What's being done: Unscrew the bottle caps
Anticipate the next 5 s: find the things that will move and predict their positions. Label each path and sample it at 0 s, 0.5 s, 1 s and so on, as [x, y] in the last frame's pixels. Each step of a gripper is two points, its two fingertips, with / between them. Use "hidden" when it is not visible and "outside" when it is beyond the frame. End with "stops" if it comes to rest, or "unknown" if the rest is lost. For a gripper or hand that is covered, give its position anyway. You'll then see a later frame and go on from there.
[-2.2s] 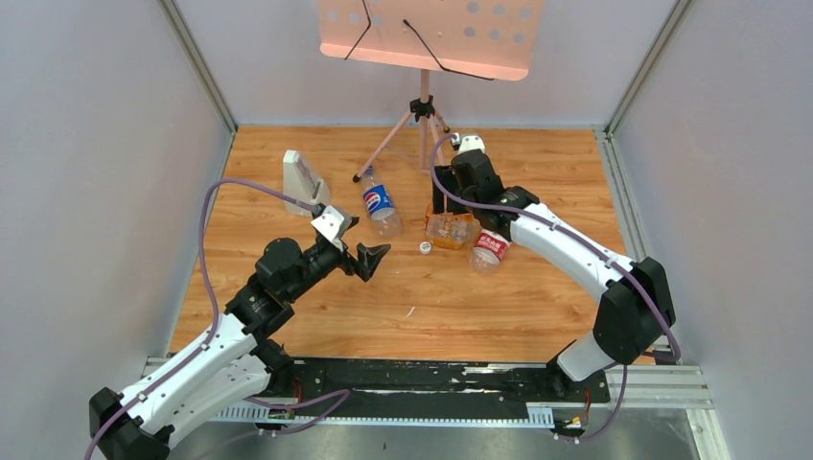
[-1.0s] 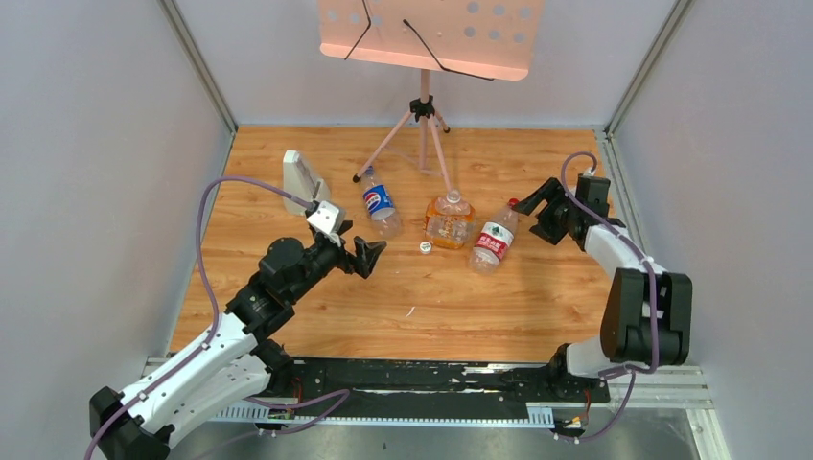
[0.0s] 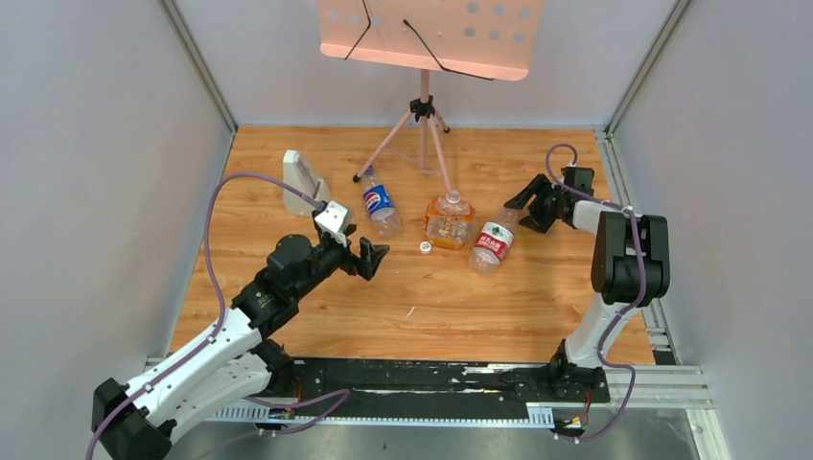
clear water bottle with red label: [494, 239] [497, 243] [499, 246] [488, 250] [466, 254] [443, 258] [436, 257] [430, 255] [413, 251] [394, 262] [393, 267]
red bottle cap: [513, 203] [516, 204] [519, 205] [507, 206] [483, 205] [459, 205] [451, 202] [448, 200] [438, 203] [435, 228] [441, 243]
robot's left gripper: [357, 226]/[388, 245] [356, 226]/[387, 245] [354, 225]/[385, 243] [371, 228]/[398, 249] [397, 232]/[417, 254] [422, 235]/[434, 256] [434, 247]/[440, 258] [436, 252]/[439, 256] [415, 247]/[421, 254] [394, 257]/[399, 266] [396, 264]/[399, 274]
robot's right gripper: [507, 204]/[520, 219] [502, 207]/[515, 220] [508, 210]/[515, 217] [493, 220]/[501, 224] [464, 234]/[473, 235] [444, 222]/[453, 222] [442, 215]/[451, 215] [437, 214]/[447, 215] [455, 206]/[472, 210] [453, 228]/[461, 228] [437, 235]/[446, 237]

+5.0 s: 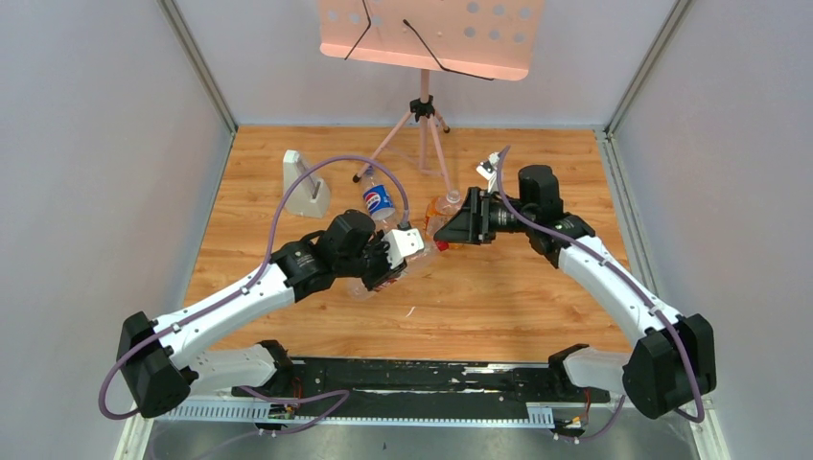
robot's left gripper: [396, 265]/[400, 274] [397, 265]/[400, 275] [396, 253]/[408, 283] [395, 248]/[408, 277] [397, 261]/[402, 273] [392, 260]/[397, 271] [395, 264]/[398, 276] [395, 260]/[399, 273] [395, 261]/[399, 273] [396, 268]/[399, 281] [397, 276]/[398, 289]
robot's right gripper: [435, 236]/[445, 237] [431, 241]/[439, 243] [433, 241]/[438, 242] [432, 245]/[436, 246] [431, 243]/[435, 244] [436, 237]/[444, 240] [438, 244]/[445, 247] [438, 249]/[443, 252] [437, 248]/[441, 251] [437, 255]/[439, 251] [439, 269]/[440, 258]

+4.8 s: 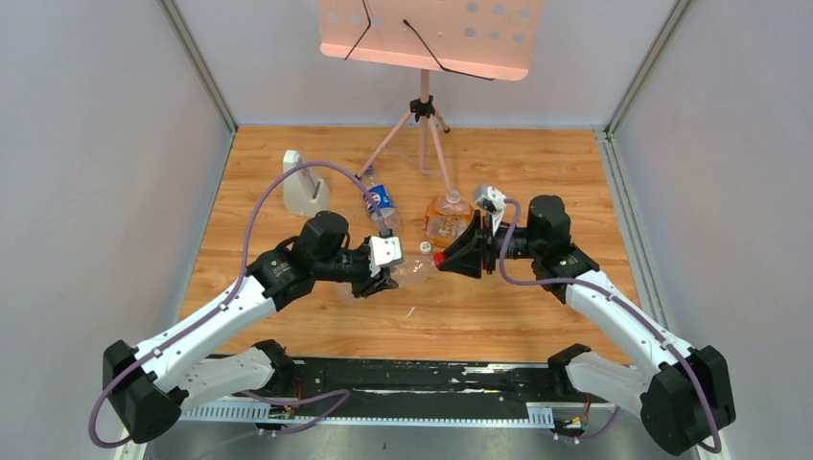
robot's left gripper: [396, 273]/[398, 286] [393, 264]/[396, 277] [389, 257]/[393, 269] [391, 258]/[394, 271] [391, 259]/[395, 272] [398, 271]/[400, 284] [398, 270]/[400, 283] [392, 257]/[396, 269] stops
robot's right gripper: [439, 265]/[439, 255] [438, 266]/[443, 247] [432, 249]/[442, 248] [430, 242]/[438, 246] [431, 242]/[435, 244] [438, 260]/[440, 252] [436, 256]/[444, 243] [435, 246]/[447, 248] stops

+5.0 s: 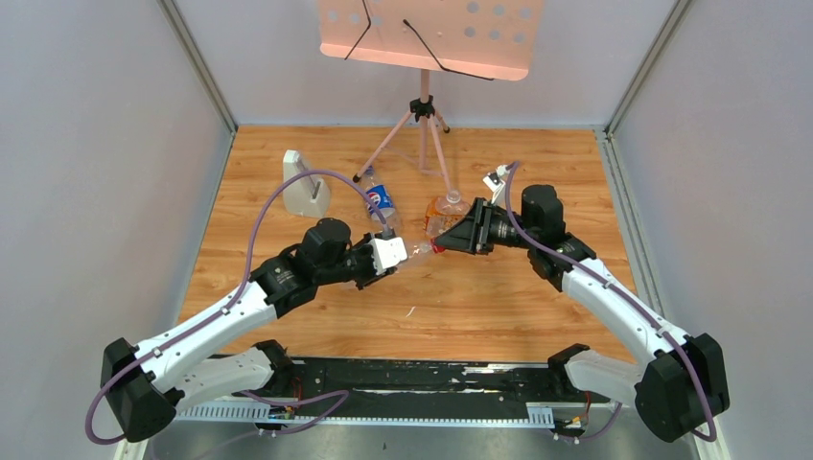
clear water bottle with red label: [386, 263] [387, 264] [394, 279] [399, 287] [400, 288] [402, 286] [393, 265] [386, 256] [382, 253] [383, 255] [389, 268]
red bottle cap: [438, 245] [441, 247] [445, 262] [449, 271] [450, 273] [452, 270] [439, 244] [434, 235] [433, 234] [434, 236] [439, 250]
robot's left gripper: [393, 256]/[397, 269] [398, 259]/[401, 272] [404, 278]/[405, 290] [408, 289]/[407, 301] [408, 290]/[407, 302] [410, 286]/[409, 298] [397, 260]/[400, 271] [389, 248]/[394, 259] [387, 246]/[392, 257] [387, 248]/[392, 259] [394, 257]/[398, 269]
robot's right gripper: [435, 241]/[439, 243] [439, 245]/[443, 243] [445, 267]/[446, 256] [448, 277]/[447, 263] [449, 280]/[448, 265] [447, 279]/[447, 255] [444, 267]/[451, 239] [437, 231]/[451, 236] [431, 227]/[442, 237] [431, 231]/[436, 236] [435, 241]/[440, 239]

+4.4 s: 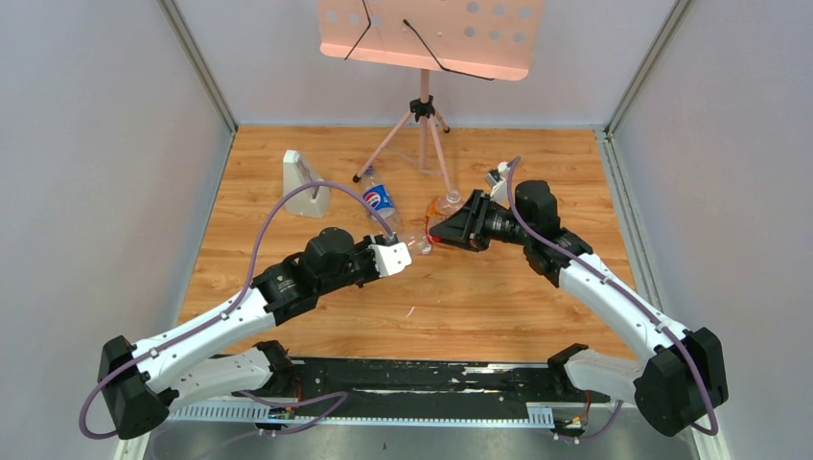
clear water bottle with red label: [382, 253] [388, 266] [394, 279] [398, 290] [390, 270] [384, 254] [382, 245] stops
red bottle cap: [433, 234] [438, 248] [443, 262] [447, 275] [455, 269] [461, 255] hidden [450, 262] stops
robot's left gripper: [387, 248]/[391, 259] [393, 255]/[396, 266] [400, 274]/[401, 285] [404, 292]/[403, 303] [401, 279]/[402, 291] [389, 247]/[393, 258] [384, 240]/[390, 250] stops
robot's right gripper: [431, 231]/[436, 236] [434, 238]/[438, 237] [442, 262]/[443, 251] [448, 284]/[446, 268] [452, 282]/[453, 266] [456, 254]/[463, 245] [450, 262]/[459, 264] [447, 260]/[457, 263] [450, 264]/[460, 267] [441, 254]/[466, 261] [437, 258]/[462, 265]

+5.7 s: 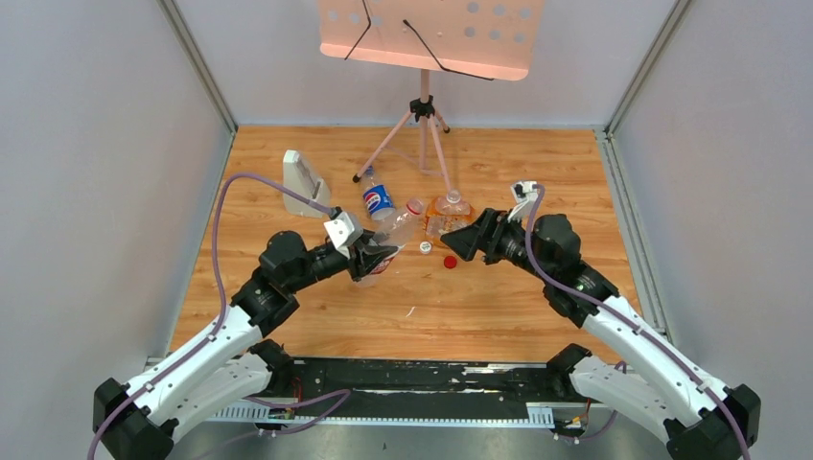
clear water bottle with red label: [387, 241] [399, 247] [399, 245] [402, 246] [405, 259] [407, 261] [408, 263] [413, 263] [430, 270] [469, 240] [486, 230]
robot's left gripper: [391, 237]/[397, 247] [406, 244]/[410, 255] [406, 242]/[410, 253] [407, 242]/[410, 253] [413, 255]/[415, 265] [415, 260]/[417, 271] [415, 258]/[417, 269] [409, 246]/[418, 276] [388, 226]/[408, 256] [360, 216]/[390, 236] [355, 217]/[386, 234]
robot's right gripper: [442, 237]/[462, 236] [429, 242]/[446, 236] [424, 243]/[440, 239] [426, 241]/[439, 234] [428, 233]/[440, 221] [422, 234]/[432, 226] [429, 232]/[434, 227] [430, 234]/[436, 229] [448, 234]/[457, 231] [485, 210]/[498, 209] [493, 202]/[508, 202]

